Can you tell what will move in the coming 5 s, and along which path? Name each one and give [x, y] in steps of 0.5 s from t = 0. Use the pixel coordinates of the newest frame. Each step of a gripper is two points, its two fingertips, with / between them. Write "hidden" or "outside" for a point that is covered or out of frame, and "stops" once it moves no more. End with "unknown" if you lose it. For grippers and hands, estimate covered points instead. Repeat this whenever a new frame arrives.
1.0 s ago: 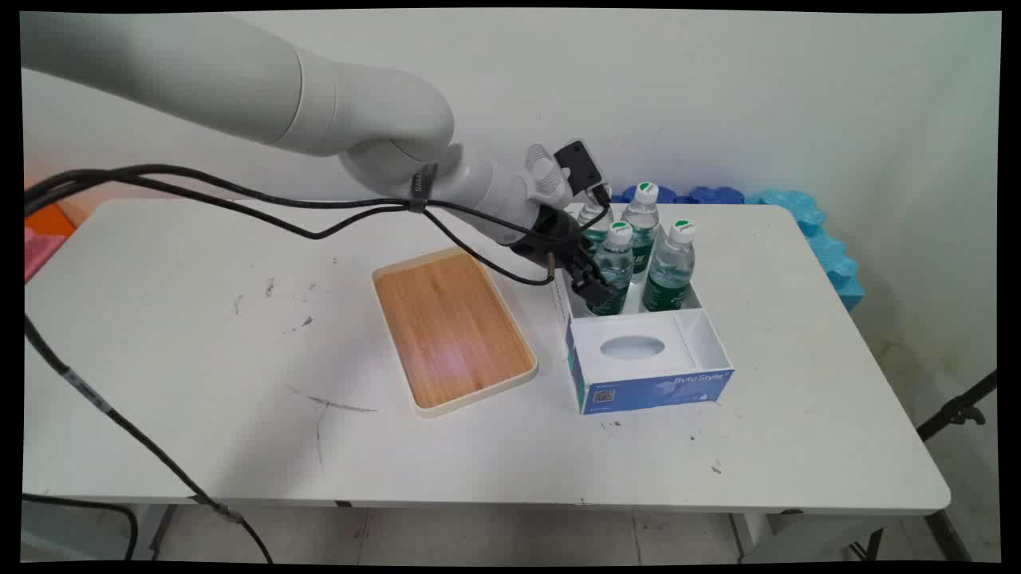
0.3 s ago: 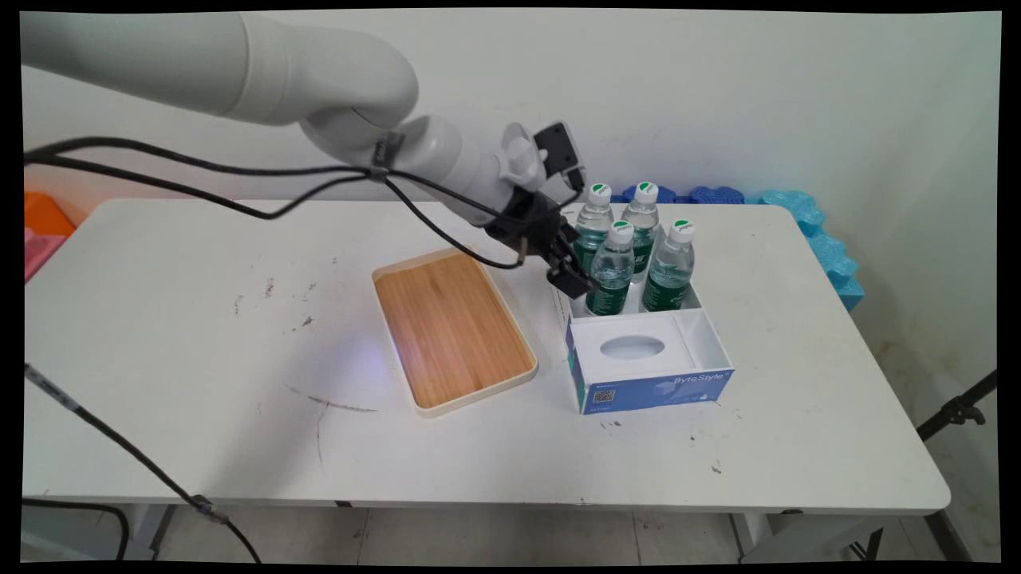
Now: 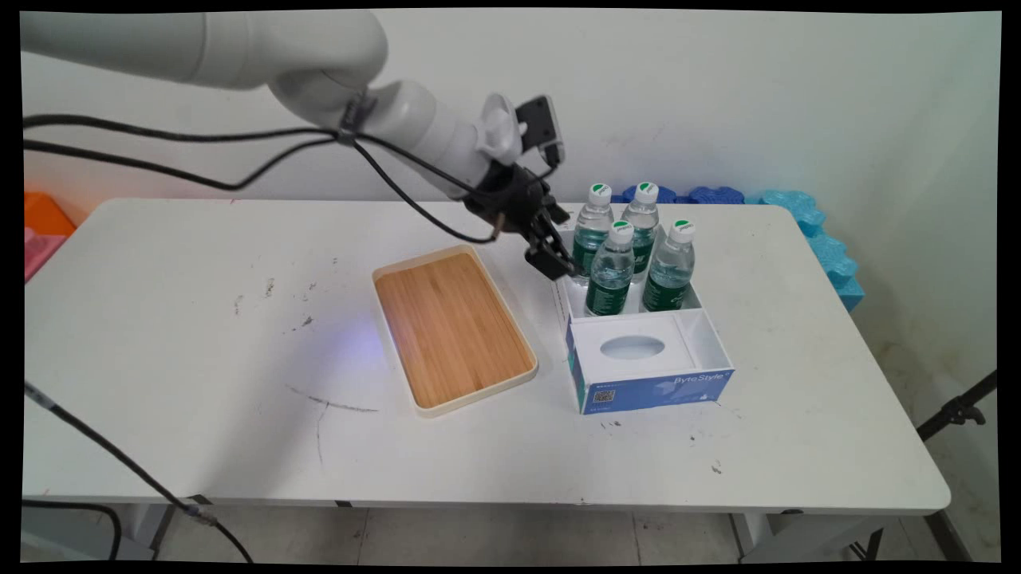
clear water bottle with green label: [592, 236] [592, 236] [592, 236] [592, 236] [592, 236] [593, 237] [589, 231] [584, 217] [553, 201] [505, 197] [456, 193]
black robot gripper: [570, 273]/[566, 218] [558, 235]/[555, 179] [558, 222]/[560, 169] [575, 231]/[578, 179] [584, 237]/[589, 192] [600, 236]/[602, 209] [596, 226]/[598, 202] [590, 209]/[592, 185] [560, 192]/[559, 169] [511, 187]/[510, 164] [463, 181]/[461, 159]

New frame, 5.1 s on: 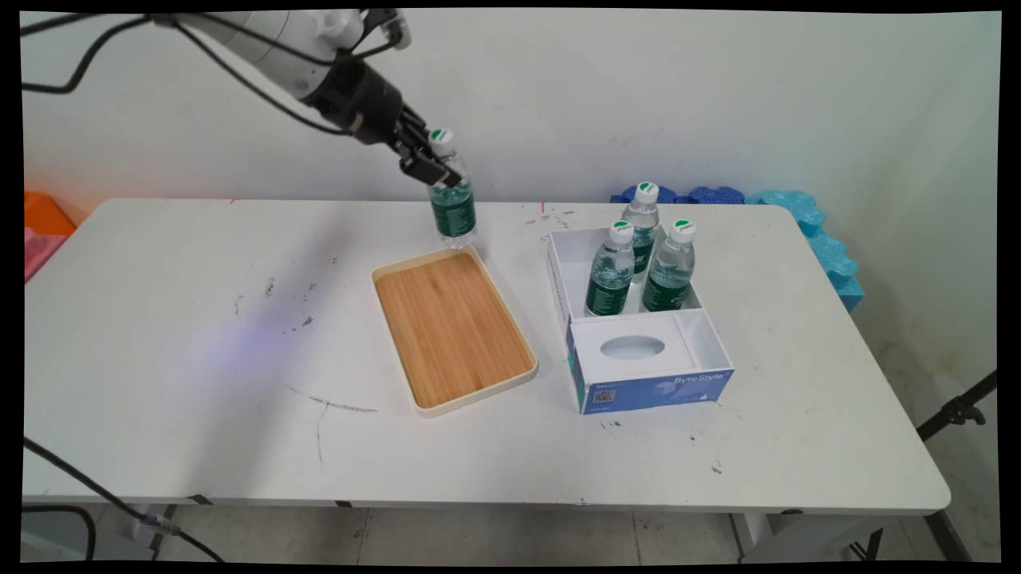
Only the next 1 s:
clear water bottle with green label: [450, 193] [439, 210] [440, 230]
black robot gripper: [456, 180]/[455, 158] [443, 201]/[440, 178] [442, 222]/[439, 199]

